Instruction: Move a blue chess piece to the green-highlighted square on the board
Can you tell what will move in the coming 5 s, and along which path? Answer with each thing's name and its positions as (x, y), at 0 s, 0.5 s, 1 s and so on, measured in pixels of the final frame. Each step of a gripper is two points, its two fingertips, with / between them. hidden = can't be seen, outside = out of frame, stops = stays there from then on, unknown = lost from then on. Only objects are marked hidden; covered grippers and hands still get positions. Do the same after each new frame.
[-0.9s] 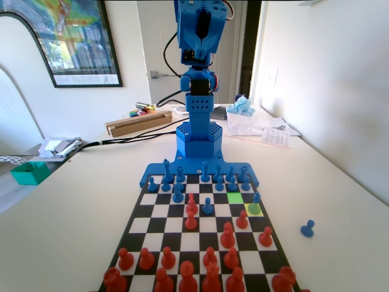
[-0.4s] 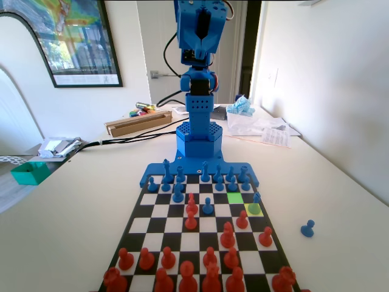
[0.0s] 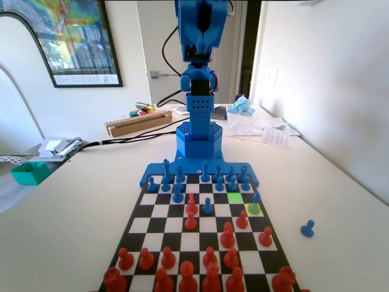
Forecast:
blue chess knight: (255, 205) (255, 205) (255, 205) (255, 205) (255, 205) (255, 205) (254, 205) (254, 205) (252, 203) (251, 189) (236, 185)
gripper: (198, 69)/(198, 69) (202, 85)/(202, 85) (220, 139)/(220, 139) (244, 179)/(255, 183) (251, 192)/(262, 196) (248, 202)/(258, 206) (245, 204)/(255, 207) (244, 204)/(252, 208) (246, 205)/(248, 206) (248, 195)/(250, 196) (226, 187)/(227, 188)

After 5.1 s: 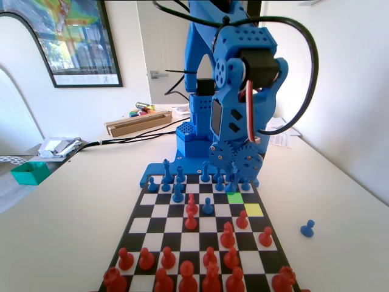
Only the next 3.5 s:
blue chess knight: (232, 184) (239, 187) (236, 192) stops
gripper: (226, 189)/(227, 190) (232, 192)/(234, 193) (231, 195)/(233, 196) (231, 192)/(245, 197) (225, 111)/(233, 111) (192, 71)/(192, 71) (195, 85)/(195, 85) (195, 77)/(195, 77)

